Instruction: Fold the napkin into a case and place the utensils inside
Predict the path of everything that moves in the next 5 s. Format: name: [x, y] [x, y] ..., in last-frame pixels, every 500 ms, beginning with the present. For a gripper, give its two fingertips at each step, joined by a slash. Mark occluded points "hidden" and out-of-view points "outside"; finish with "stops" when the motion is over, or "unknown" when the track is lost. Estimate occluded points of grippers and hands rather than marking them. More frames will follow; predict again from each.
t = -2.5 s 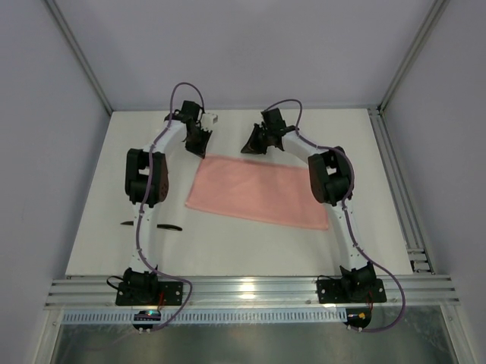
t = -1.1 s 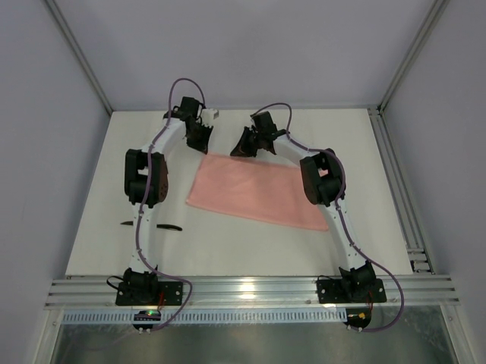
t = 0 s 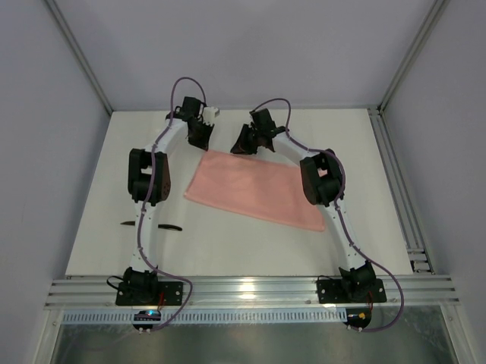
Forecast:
robot's left gripper: [208, 150]/[208, 150] [203, 146]/[211, 149] [201, 156]/[201, 156] [197, 192]/[197, 192] [196, 192]/[196, 192] [196, 190]/[196, 190] [195, 189]/[195, 189] [197, 189]/[198, 189] [187, 186]/[188, 186] stops
robot's right gripper: [231, 153]/[233, 154] [247, 148]/[250, 149] [233, 175]/[233, 175] [215, 196]/[215, 196] [225, 204]/[225, 204] [270, 216]/[270, 216] [312, 225]/[312, 225] [319, 221]/[323, 225] [316, 229]/[322, 234] [313, 227]/[318, 232] [319, 229]/[319, 229]

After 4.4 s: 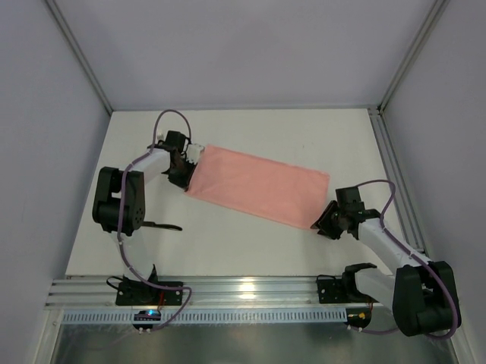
pink cloth napkin: [258, 187] [259, 187] [263, 186] [267, 188] [260, 188] [245, 185] [235, 184] stops
robot's left gripper: [187, 189]/[187, 189] [188, 189]/[188, 189] [187, 191]/[190, 192] [189, 193]/[192, 195] [193, 198]/[195, 198] [195, 199]/[197, 199] [196, 199]/[196, 199] [195, 198]/[195, 199] [194, 198]/[195, 199] [185, 197]/[189, 198] [179, 195]/[183, 197]
robot's right gripper: [313, 227]/[318, 232] [319, 229]/[319, 229] [328, 220]/[328, 220] [336, 218]/[336, 218] [296, 198]/[296, 198] [225, 191]/[225, 191] [203, 194]/[203, 194] [197, 197]/[197, 197] [194, 198]/[196, 197] [196, 192]/[209, 188] [271, 163]/[281, 166]

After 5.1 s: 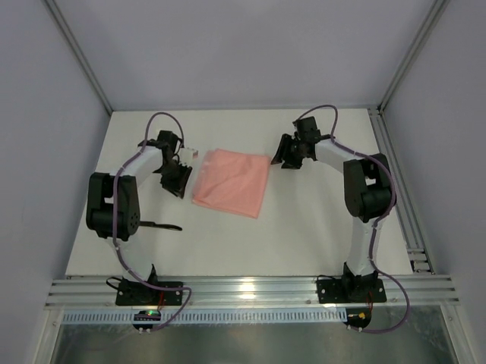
pink cloth napkin: [232, 184] [231, 185] [234, 204] [237, 229] [235, 234] stops
robot's left gripper: [179, 196]/[183, 197] [178, 198]/[182, 200] [178, 196]/[182, 198] [177, 204]/[181, 206] [172, 215]/[176, 217] [182, 213]/[186, 215] [205, 196]/[211, 202] [208, 197]/[211, 202] [206, 203]/[206, 203] [203, 200]/[203, 200] [204, 199]/[206, 203]
robot's right gripper: [271, 164]/[281, 167] [266, 163]/[268, 164] [280, 199]/[280, 199] [268, 255]/[274, 256] [271, 226]/[291, 224] [271, 194]/[280, 193] [271, 213]/[278, 212] [269, 211]/[270, 211] [269, 209]/[269, 209] [258, 200]/[259, 200] [255, 197]/[259, 196]

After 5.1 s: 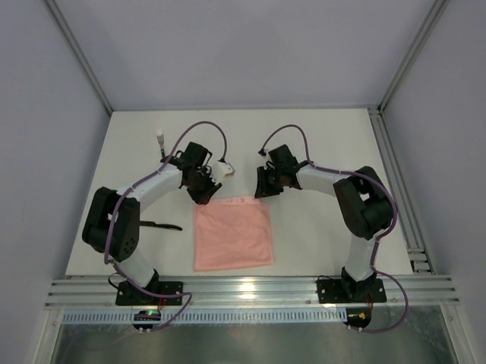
pink cloth napkin: [233, 234] [232, 234] [231, 234] [230, 233] [228, 232] [226, 231] [226, 231] [230, 225] [233, 214] stops
robot's left gripper: [205, 199]/[208, 203] [206, 200]/[208, 204] [206, 204]/[206, 204] [197, 203]/[197, 203] [195, 204]/[195, 204] [196, 201]/[197, 203] [195, 190]/[200, 195] [191, 199]/[194, 201] [193, 189]/[196, 192] [194, 179]/[197, 182] [207, 188]/[209, 189]
robot's right gripper: [255, 197]/[259, 197] [257, 197]/[258, 197] [257, 197]/[257, 197] [257, 197]/[257, 197] [257, 197]/[257, 197] [262, 187]/[270, 185] [246, 209]/[246, 209] [251, 203]/[251, 203] [261, 188]/[261, 188] [258, 184]/[258, 184] [258, 232]/[258, 232]

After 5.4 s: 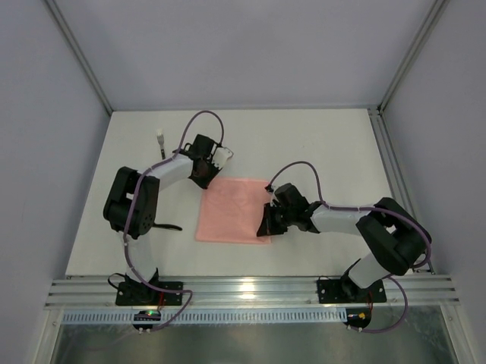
robot's left gripper: [205, 185]/[207, 186] [206, 176]/[209, 179] [197, 196]/[202, 200] [198, 208]/[202, 211] stops
robot's right gripper: [258, 234]/[258, 234] [268, 185]/[271, 185] [269, 182]/[274, 181] [269, 183]/[272, 183] [268, 184]/[268, 184] [268, 181]/[268, 181] [265, 181]/[266, 181] [260, 183]/[263, 183] [265, 183]/[270, 182] [262, 182]/[267, 182] [260, 181]/[264, 181]

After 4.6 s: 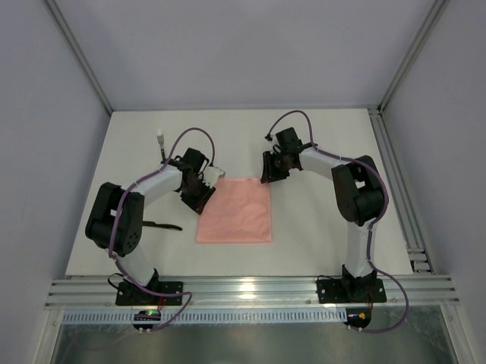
robot's left gripper: [197, 209]/[201, 213] [197, 209]/[201, 213] [197, 209]/[201, 213] [198, 207]/[202, 211] [210, 188]/[215, 191] [221, 185]/[227, 188] [213, 187]/[219, 191] [187, 204]/[194, 207] [191, 204]/[198, 207] [196, 203]/[202, 205] [209, 198]/[215, 201]
robot's right gripper: [262, 182]/[267, 182] [260, 181]/[264, 180] [257, 182]/[261, 182] [252, 182]/[256, 182] [249, 187]/[253, 187] [245, 192]/[250, 192] [250, 193]/[250, 193] [233, 201]/[233, 201] [229, 208]/[230, 208] [218, 220]/[226, 215] [223, 213]/[229, 210]

